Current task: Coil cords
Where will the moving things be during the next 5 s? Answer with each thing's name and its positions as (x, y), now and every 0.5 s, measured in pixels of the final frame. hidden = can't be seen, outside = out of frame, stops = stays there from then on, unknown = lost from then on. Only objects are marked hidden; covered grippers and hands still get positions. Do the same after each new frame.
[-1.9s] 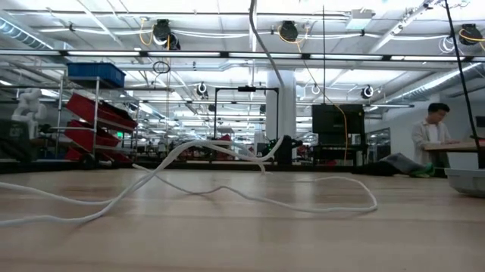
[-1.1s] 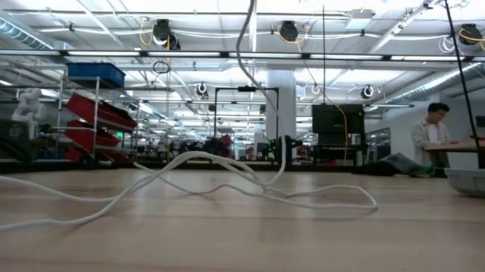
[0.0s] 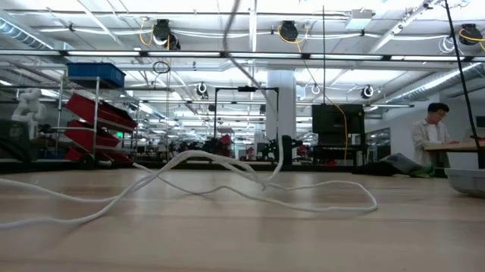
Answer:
white cord: (210, 159) (208, 155) (205, 156) (203, 163) (197, 164) (195, 164) (198, 163) (200, 162) (202, 163) (205, 164) (199, 167)

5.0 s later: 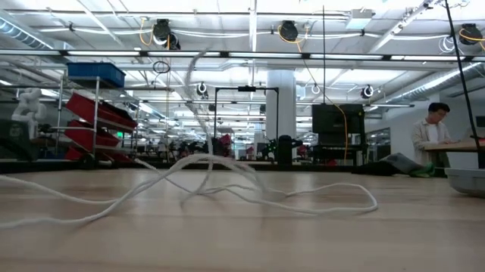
white cord: (199, 167) (199, 165) (201, 165) (212, 175) (240, 200) (278, 196) (348, 113) (313, 97) (236, 119) (189, 131) (155, 102)

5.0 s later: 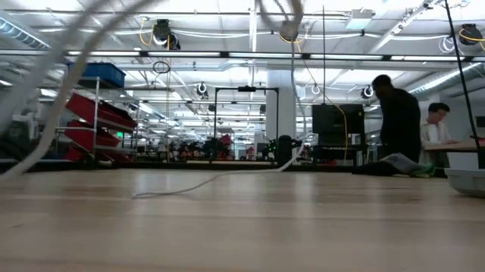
white cord: (155, 102) (189, 106) (225, 175) (225, 194) (221, 193) (228, 196) (216, 187) (203, 177) (196, 171) (190, 173) (192, 174)

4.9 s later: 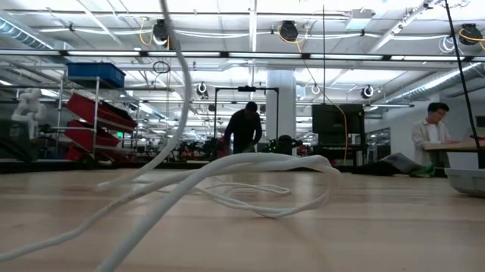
white cord: (191, 174) (197, 173) (199, 173) (196, 173) (195, 173) (196, 173) (200, 174) (203, 175) (208, 176) (217, 178) (225, 179)

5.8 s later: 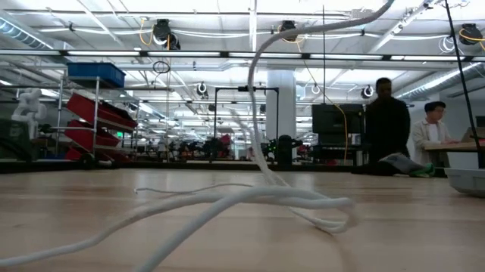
white cord: (239, 180) (235, 192) (229, 206) (181, 180) (181, 179) (173, 178) (177, 178) (183, 180) (198, 181) (224, 181) (234, 184)

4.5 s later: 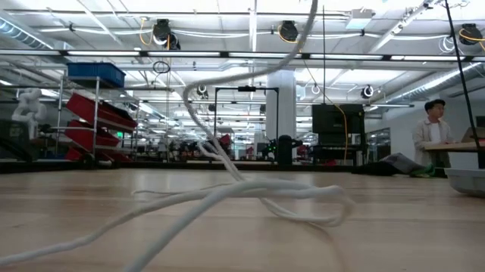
white cord: (224, 181) (234, 184) (244, 188) (254, 192) (255, 196) (256, 199) (241, 189) (228, 179) (225, 176) (228, 178) (233, 182)

